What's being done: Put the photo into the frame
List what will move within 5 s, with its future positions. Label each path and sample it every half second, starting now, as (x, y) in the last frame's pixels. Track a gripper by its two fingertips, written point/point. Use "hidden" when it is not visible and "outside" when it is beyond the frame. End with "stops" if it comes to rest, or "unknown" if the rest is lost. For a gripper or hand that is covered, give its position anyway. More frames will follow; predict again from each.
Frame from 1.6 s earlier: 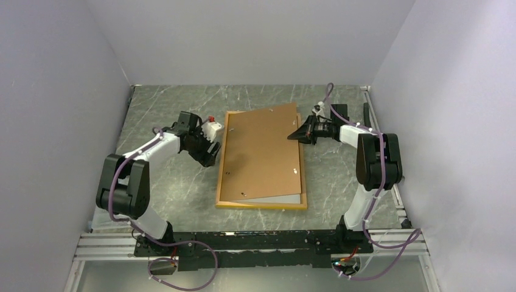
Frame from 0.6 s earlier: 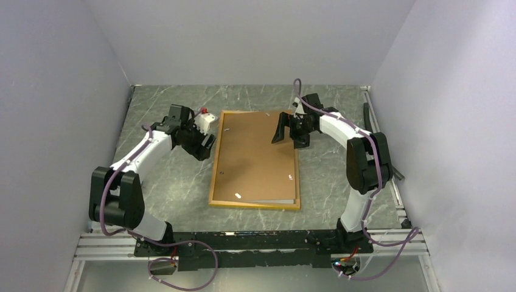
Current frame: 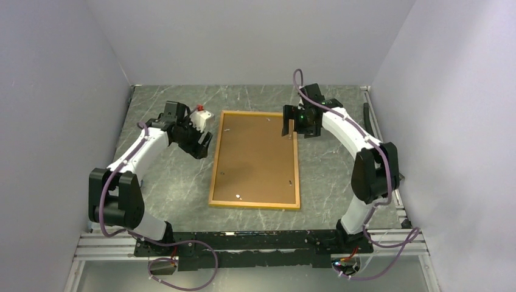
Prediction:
robot's left gripper: (194, 146)/(207, 155) (199, 148)/(209, 153) (210, 169)/(213, 169) stops
robot's right gripper: (283, 135)/(304, 136) (255, 149)/(272, 150) (227, 176)/(238, 174) (218, 173)/(228, 170) (216, 173)/(224, 170) (215, 174)/(222, 172) (217, 173)/(224, 171) stops

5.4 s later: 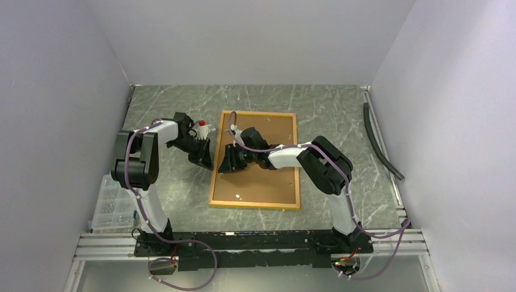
robot's left gripper: (213, 169)/(213, 169) (213, 169)/(213, 169) (213, 169)/(213, 169) (213, 169)/(213, 169) (213, 169)/(213, 169) (213, 169)/(213, 169) (213, 169)/(213, 169) (213, 169)/(213, 169) (208, 156)/(210, 156) (212, 144)/(215, 143) (217, 142)/(220, 141)
robot's right gripper: (218, 172)/(222, 172) (218, 173)/(221, 173) (216, 175)/(220, 174) (213, 177)/(217, 176) (218, 180)/(221, 180) (217, 176)/(221, 176) (215, 175)/(219, 175) (214, 174)/(217, 174) (220, 161)/(226, 162) (233, 140)/(240, 141) (227, 133)/(234, 135)

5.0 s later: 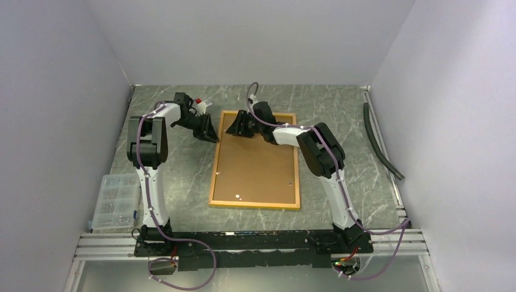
robot's left gripper: (218, 141)/(219, 141) (218, 142)/(219, 141) (219, 142)/(219, 141) (219, 142)/(219, 141) (219, 141)/(219, 141) (219, 141)/(219, 141) (218, 141)/(219, 141) (217, 142)/(218, 142) (217, 142)/(217, 142) (217, 142)/(217, 142) (205, 154)/(206, 154)
robot's right gripper: (227, 132)/(233, 134) (224, 129)/(229, 131) (223, 128)/(227, 129) (222, 128)/(226, 129) (221, 128)/(225, 129) (221, 128)/(224, 129) (221, 129)/(224, 129) (220, 130)/(223, 130) (219, 130)/(223, 129) (218, 130)/(222, 130) (254, 111)/(270, 113)

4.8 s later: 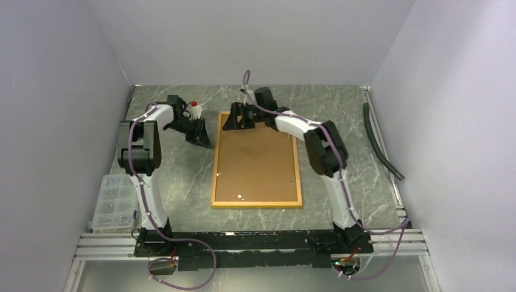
robot's left gripper: (210, 147)/(212, 146) (205, 180)/(206, 180) (212, 187)/(213, 188) (236, 204)/(236, 206) (231, 168)/(235, 173) (193, 118)/(200, 119) (200, 135)/(203, 135) (202, 176)/(205, 177) (193, 160)/(199, 161) (204, 156)/(206, 155) (206, 155)/(207, 155)
robot's right gripper: (224, 128)/(236, 128) (296, 128)/(313, 138) (282, 127)/(296, 137) (252, 112)/(267, 119) (284, 106)/(301, 115) (287, 168)/(304, 179) (283, 169)/(299, 182) (297, 147)/(314, 158) (297, 128)/(315, 139) (236, 151)/(251, 155) (212, 158)/(225, 162)

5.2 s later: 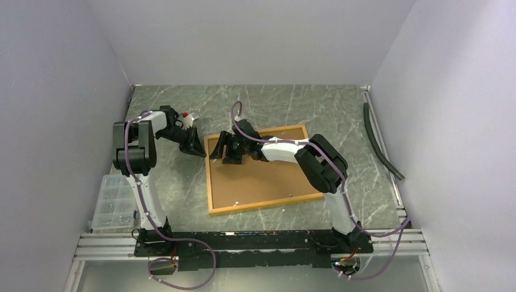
robot's left gripper: (206, 155)/(206, 155) (206, 155)/(206, 155) (206, 155)/(206, 155) (206, 155)/(206, 155) (206, 155)/(206, 155) (206, 155)/(206, 155) (206, 155)/(206, 155) (206, 155)/(206, 155) (206, 155)/(206, 155) (202, 153)/(203, 153) (198, 182)/(198, 183)
robot's right gripper: (211, 158)/(222, 162) (207, 156)/(217, 161) (205, 155)/(215, 159) (202, 155)/(211, 159) (201, 156)/(209, 159) (209, 148)/(218, 151) (203, 156)/(213, 157) (202, 158)/(211, 159) (201, 159)/(209, 161) (210, 145)/(223, 147) (292, 129)/(310, 139)

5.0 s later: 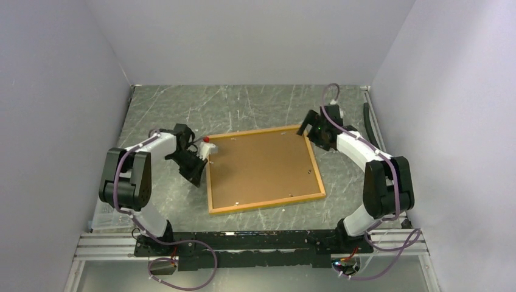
robot's left gripper: (198, 185)/(199, 186) (206, 194)/(207, 195) (221, 210)/(222, 212) (223, 178)/(226, 185) (193, 133)/(197, 134) (203, 151)/(206, 151) (207, 176)/(209, 177) (203, 162)/(207, 163) (211, 169)/(212, 169) (211, 172)/(213, 172) (209, 173)/(212, 172)
robot's right gripper: (298, 133)/(316, 144) (295, 137)/(312, 148) (275, 116)/(291, 125) (284, 114)/(301, 123) (285, 169)/(303, 179) (284, 172)/(301, 182) (290, 155)/(308, 165) (280, 144)/(298, 151) (233, 161)/(247, 165) (214, 168)/(228, 172) (214, 166)/(226, 172)

